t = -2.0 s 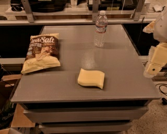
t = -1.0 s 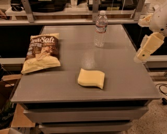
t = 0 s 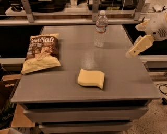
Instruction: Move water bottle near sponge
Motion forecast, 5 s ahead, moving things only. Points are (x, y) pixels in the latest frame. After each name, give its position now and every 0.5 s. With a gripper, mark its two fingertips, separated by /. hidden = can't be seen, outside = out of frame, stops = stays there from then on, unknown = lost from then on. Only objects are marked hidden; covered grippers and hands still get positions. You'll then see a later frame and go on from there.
robot gripper with yellow fingers: (128, 55)/(136, 27) (127, 53)/(136, 25) (125, 49)/(133, 22) (119, 46)/(126, 21) (115, 45)/(122, 22) (111, 45)/(119, 23) (107, 44)/(116, 23) (104, 43)/(113, 22) (100, 42)/(109, 22) (97, 41)/(106, 21) (95, 41)/(104, 21)

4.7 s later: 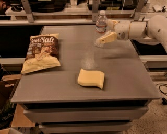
clear plastic water bottle: (101, 30) (100, 30) (99, 30) (100, 30) (100, 29) (101, 28) (103, 28) (102, 30) (100, 33) (96, 38) (93, 44)
robot gripper with yellow fingers: (97, 41)/(106, 21) (94, 39)/(102, 22) (92, 35)/(96, 25) (93, 33)/(95, 26) (94, 32)/(95, 26) (95, 32)/(95, 25) (96, 33)/(96, 26) (96, 34)/(96, 27) (93, 38)/(93, 30) (89, 44)/(89, 36) (87, 50)/(86, 41)

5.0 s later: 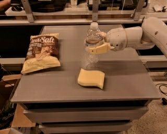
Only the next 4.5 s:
clear plastic water bottle: (93, 44) (94, 47) (95, 49) (96, 50) stops
robot gripper with yellow fingers: (87, 50)/(86, 41) (87, 53)/(86, 44) (89, 55)/(87, 46) (89, 56)/(88, 47) (90, 56)/(88, 48) (90, 57)/(88, 48) (89, 57)/(88, 48) (92, 60)/(89, 45) (99, 63)/(95, 40) (104, 66)/(99, 37)

